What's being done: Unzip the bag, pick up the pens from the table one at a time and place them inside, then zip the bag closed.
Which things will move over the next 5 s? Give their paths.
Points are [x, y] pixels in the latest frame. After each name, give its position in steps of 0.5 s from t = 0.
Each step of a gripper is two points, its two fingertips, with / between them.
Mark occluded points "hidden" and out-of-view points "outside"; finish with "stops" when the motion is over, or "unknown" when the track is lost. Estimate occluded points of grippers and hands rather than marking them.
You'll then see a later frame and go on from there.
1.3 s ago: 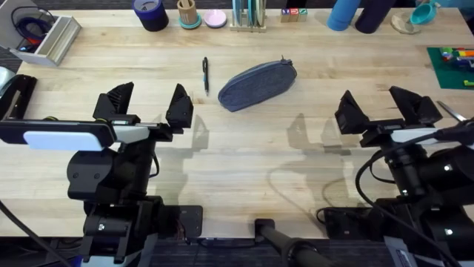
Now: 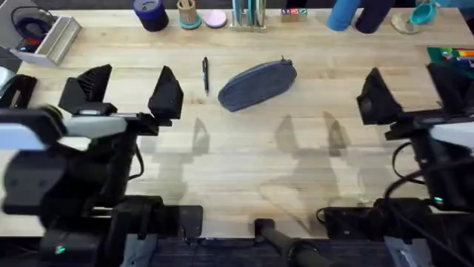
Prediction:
left gripper: [110, 65]/[166, 66] [136, 53]/[173, 54] [161, 41]/[181, 43] [186, 28]/[188, 31] [191, 35]/[193, 38] [199, 49]/[201, 52] [199, 61]/[215, 81] [207, 64]/[222, 91] [218, 70]/[226, 96] [225, 72]/[230, 99] [228, 75]/[232, 102]
right gripper: [375, 67]/[429, 64] [370, 47]/[406, 44] [364, 27]/[383, 23] [359, 7]/[360, 3] stops

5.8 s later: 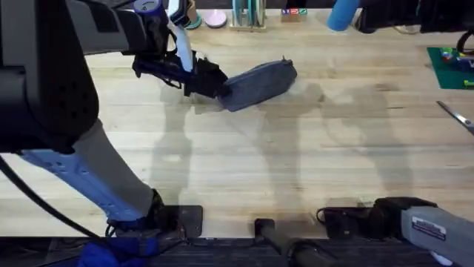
right gripper: [358, 6]/[359, 2] [358, 6]/[359, 2] [358, 6]/[359, 3] [352, 9]/[353, 5] [343, 12]/[344, 8] [334, 16]/[336, 11] [326, 23]/[331, 2] [325, 23]/[330, 0] [325, 21]/[329, 0] [318, 29]/[321, 0] [310, 45]/[310, 10]

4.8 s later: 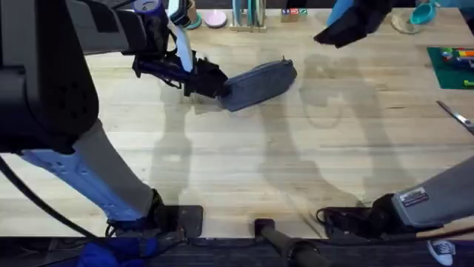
right gripper: [313, 39]/[314, 0] [305, 56]/[304, 24] [301, 61]/[299, 34] [297, 65]/[293, 42] [291, 72]/[287, 51] [287, 72]/[283, 54] [285, 71]/[281, 56] [283, 67]/[282, 60] [282, 65]/[282, 62] stops

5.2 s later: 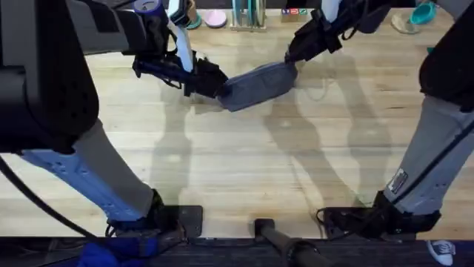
right gripper: [285, 62]/[285, 59] [276, 62]/[276, 59] [264, 65]/[264, 62] [252, 70]/[251, 67] [240, 76]/[239, 73] [231, 79]/[229, 76] [227, 81]/[225, 78] [226, 81]/[224, 78] [223, 82]/[221, 79] [223, 82]/[221, 79] [224, 96]/[214, 67]

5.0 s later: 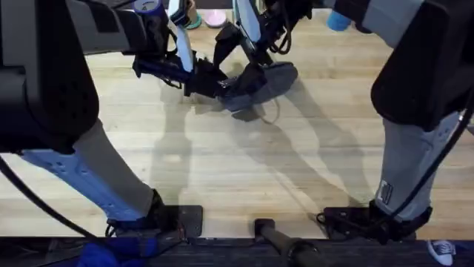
left gripper: [229, 85]/[230, 91] [229, 85]/[230, 91] [229, 85]/[230, 91] [229, 85]/[230, 91] [229, 85]/[230, 91] [229, 85]/[230, 91] [229, 85]/[230, 91] [229, 84]/[230, 92] [230, 80]/[232, 95] [229, 75]/[234, 101] [227, 75]/[232, 97]
right gripper: [224, 96]/[214, 67] [226, 96]/[215, 67] [233, 88]/[224, 58] [247, 69]/[245, 38] [265, 61]/[271, 32] [281, 69]/[291, 36] [297, 76]/[311, 39] [310, 86]/[327, 46] [311, 100]/[329, 60] [310, 100]/[328, 59] [310, 96]/[330, 54]

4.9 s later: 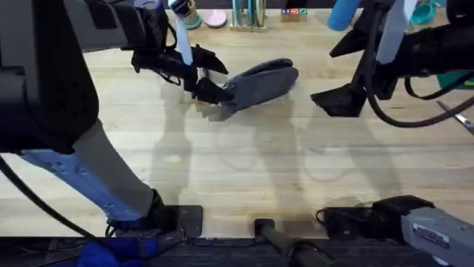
left gripper: [228, 73]/[234, 97] [220, 79]/[224, 95] [212, 85]/[213, 93] [208, 93]/[208, 97] [206, 97]/[206, 101] stops
right gripper: [310, 96]/[330, 55] [310, 94]/[330, 52] [310, 92]/[330, 50] [314, 75]/[323, 55] [313, 47]/[314, 43] [308, 29]/[309, 26] [305, 29]/[305, 26] [297, 43]/[297, 40] [288, 59]/[287, 56] [287, 66]/[285, 64] [288, 65]/[286, 63]

